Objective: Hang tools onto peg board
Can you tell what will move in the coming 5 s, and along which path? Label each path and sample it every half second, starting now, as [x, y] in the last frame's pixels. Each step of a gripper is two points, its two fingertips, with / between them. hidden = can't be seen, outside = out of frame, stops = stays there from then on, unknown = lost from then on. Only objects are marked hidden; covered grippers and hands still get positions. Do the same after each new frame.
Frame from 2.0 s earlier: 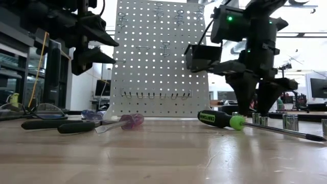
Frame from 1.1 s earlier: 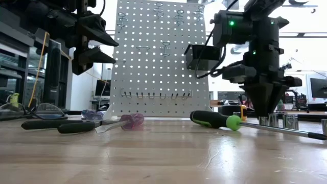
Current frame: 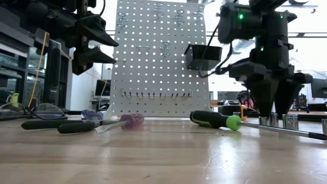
chrome socket: [274, 120] [247, 76] [220, 32] hidden hidden hidden hidden hidden hidden hidden hidden
chrome socket: [237, 118] [237, 118] [237, 118] [237, 118] [237, 118] [237, 118] [239, 116] [231, 79] [216, 27] hidden hidden
robot's right gripper: [266, 121]/[280, 121] [273, 111]/[276, 111] [213, 21]/[215, 22] [199, 35]/[207, 41] [230, 66]/[241, 72] [226, 115]/[239, 115] [235, 125]/[239, 124] [243, 93]/[244, 93] [203, 26]/[204, 28] [207, 25]/[216, 38] [258, 58]/[271, 70]

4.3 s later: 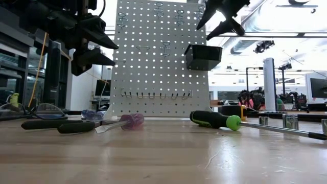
small chrome socket: [263, 122] [263, 122] [263, 122] [263, 122] [265, 122] [269, 115] [236, 71] [201, 31] hidden hidden hidden
robot's right gripper: [197, 30]/[206, 39] [255, 31]/[264, 46] [259, 100]/[273, 103] [245, 131]/[261, 130] [265, 133]/[272, 131] [266, 129]/[267, 129] [204, 16]/[206, 17] [198, 34]/[203, 37] [230, 30]/[235, 39] [289, 83]/[302, 92] [289, 132]/[303, 133]

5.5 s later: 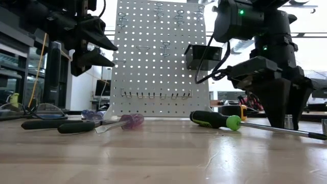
large chrome socket: [288, 123] [293, 122] [220, 49] hidden hidden hidden hidden hidden hidden hidden hidden
chrome socket: [325, 127] [325, 127] [325, 127] [325, 127] [325, 127] [325, 127] [325, 127] [326, 128] [270, 81] [215, 34] hidden
robot's right gripper: [275, 134]/[289, 134] [288, 134]/[291, 134] [215, 52]/[218, 54] [196, 34]/[202, 39] [241, 36]/[247, 47] [316, 87]/outside [325, 116]/outside outside outside [204, 26]/[205, 28] [204, 41]/[208, 43]

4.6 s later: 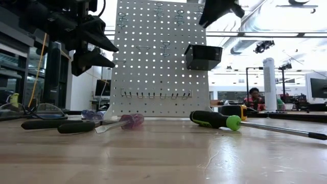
robot's right gripper: [201, 27]/[202, 28] [203, 40]/[209, 42] [243, 31]/[247, 41] outside outside outside outside outside [236, 53]/[238, 55] [205, 37]/[210, 38] [235, 39]/[239, 45]

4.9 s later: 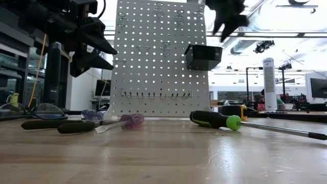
robot's right gripper: [214, 36]/[221, 42] outside outside outside outside [286, 63]/[287, 64] [212, 29]/[215, 30] [202, 27]/[208, 34] [241, 51]/[229, 58] [232, 120]/[217, 120] [227, 135]/[222, 134]

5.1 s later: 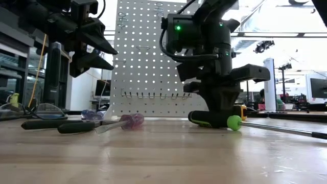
robot's right gripper: [226, 134]/[225, 134] [228, 72]/[228, 72] [252, 92]/[248, 94] [273, 143]/[260, 140] [263, 143]/[255, 141] [259, 134]/[258, 134] [247, 126]/[247, 126] [265, 143]/[258, 141] [260, 148]/[259, 148] [253, 136]/[253, 136] [256, 109]/[256, 109]

